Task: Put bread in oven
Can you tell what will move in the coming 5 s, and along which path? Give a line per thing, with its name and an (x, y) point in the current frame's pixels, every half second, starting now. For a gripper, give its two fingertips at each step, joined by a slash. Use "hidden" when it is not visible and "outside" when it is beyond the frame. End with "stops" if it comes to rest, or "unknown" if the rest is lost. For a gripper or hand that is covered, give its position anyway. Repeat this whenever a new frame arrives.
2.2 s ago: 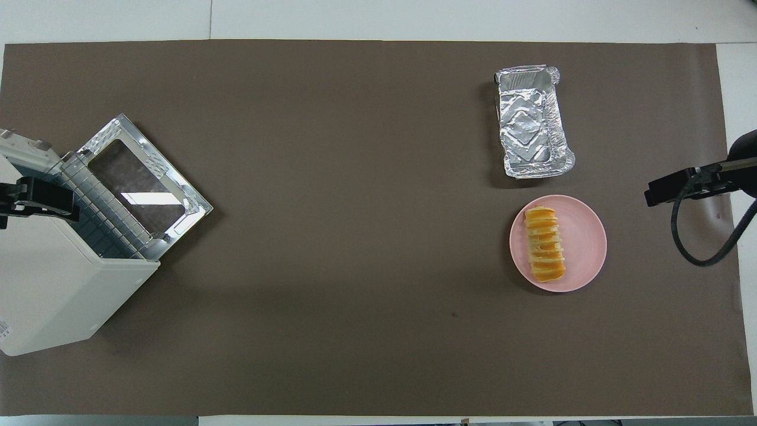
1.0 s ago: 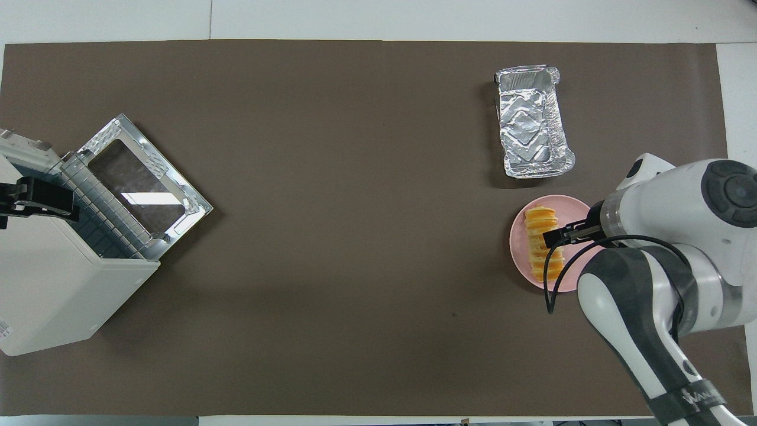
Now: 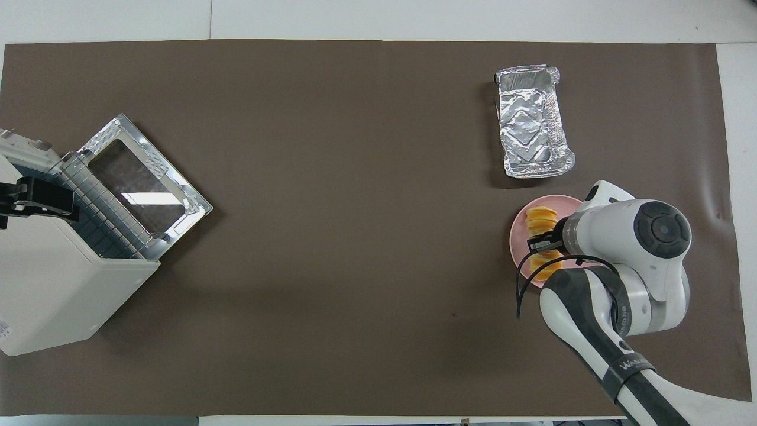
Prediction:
ridged yellow bread: (545, 244) (553, 182) (546, 135) (531, 126) (538, 129) (539, 128) (543, 130) (517, 140) (413, 163) (346, 198) (349, 212)
aluminium foil tray: (533, 122) (533, 122) (533, 122) (534, 122) (536, 122) (537, 121) (538, 123) (509, 132) (403, 153) (335, 191) (338, 207)
robot's right gripper: (550, 236)/(537, 240) (566, 190)/(560, 192) (544, 124)/(539, 126) (534, 122)/(526, 124) (584, 104)/(544, 116) (583, 101)/(549, 114) (561, 110)/(555, 112) (554, 119)/(554, 120) (417, 145)/(416, 145) (368, 188)/(367, 188) (388, 192)/(369, 193)

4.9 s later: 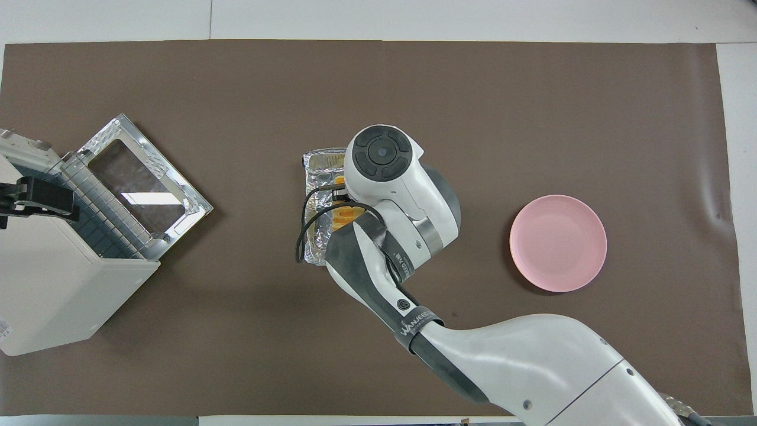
ridged yellow bread: (349, 212) (349, 212) (349, 212) (349, 212) (349, 212) (349, 212) (344, 209) (274, 195) (157, 177) (105, 192) (88, 195)
aluminium foil tray: (338, 207) (338, 207) (338, 207) (338, 207) (338, 207) (338, 207) (330, 200) (259, 190) (143, 180) (91, 193) (75, 199)
robot's left gripper: (71, 213)/(3, 220) (73, 206)/(6, 213) (189, 171)/(124, 175) (356, 150)/(306, 156) (381, 189)/(349, 194) (370, 200)/(358, 202) (361, 204)/(360, 204) (300, 152)/(299, 153) (163, 149)/(162, 149) (113, 170)/(112, 170) (88, 173)/(87, 174)
robot's right gripper: (373, 198)/(364, 198) (509, 129)/(459, 129) (664, 132)/(607, 142) (728, 186)/(666, 197) (739, 191)/(675, 202) (743, 184)/(678, 194) stops

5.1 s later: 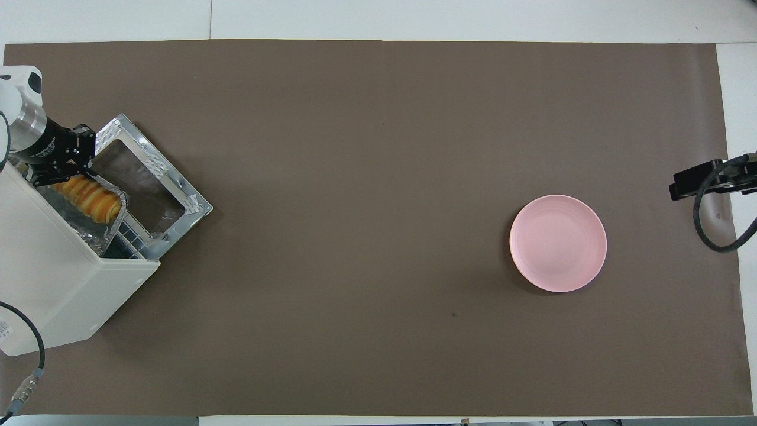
ridged yellow bread: (86, 195) (98, 193) (90, 204) (90, 216) stops
robot's left gripper: (89, 172)/(88, 173) (104, 165)/(104, 166) (101, 180)/(100, 181) (99, 193)/(98, 193) (104, 183)/(90, 192) (105, 138)/(61, 166) (117, 142)/(61, 162) (78, 194)/(11, 201) (70, 200)/(6, 208) (76, 199)/(11, 207) (80, 197)/(16, 204)

